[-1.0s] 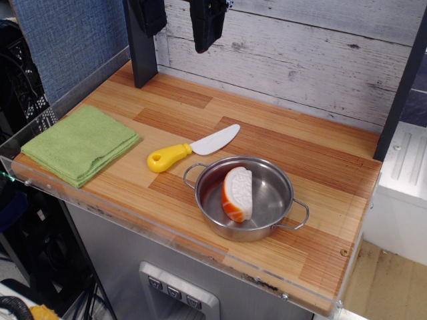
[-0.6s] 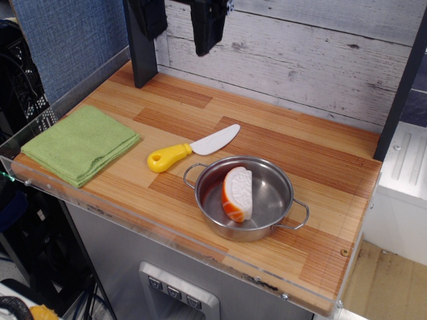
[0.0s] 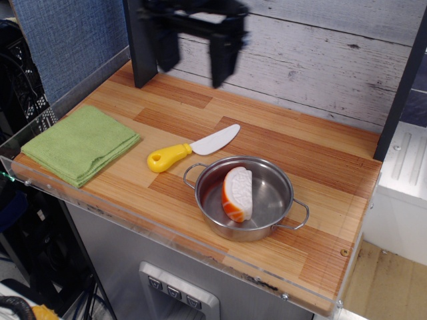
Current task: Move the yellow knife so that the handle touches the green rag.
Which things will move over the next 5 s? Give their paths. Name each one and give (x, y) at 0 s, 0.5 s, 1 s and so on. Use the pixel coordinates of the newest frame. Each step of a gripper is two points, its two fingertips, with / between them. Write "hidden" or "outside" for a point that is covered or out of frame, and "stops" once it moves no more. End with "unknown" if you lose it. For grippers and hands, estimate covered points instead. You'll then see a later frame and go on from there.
toy knife with yellow handle: (193, 148) (193, 148) (193, 148) (193, 148) (193, 148) (197, 146) (192, 133) (178, 76) (136, 70) (157, 107) (161, 122)
black robot gripper: (167, 70)/(218, 87) (131, 85)/(176, 101) (137, 115)/(178, 133) (138, 137)/(178, 156) (144, 156)/(181, 174) (159, 154)/(186, 170) (157, 146)/(180, 158) (144, 96)/(167, 105) (109, 89)/(131, 94) (128, 121)/(150, 128) (124, 124)/(164, 133)

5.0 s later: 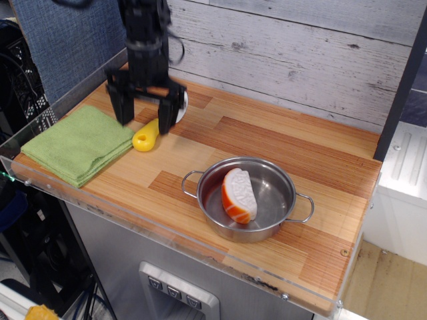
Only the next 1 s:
black robot gripper: (124, 124)/(164, 133) (138, 72)/(183, 82) (151, 40)/(199, 50)

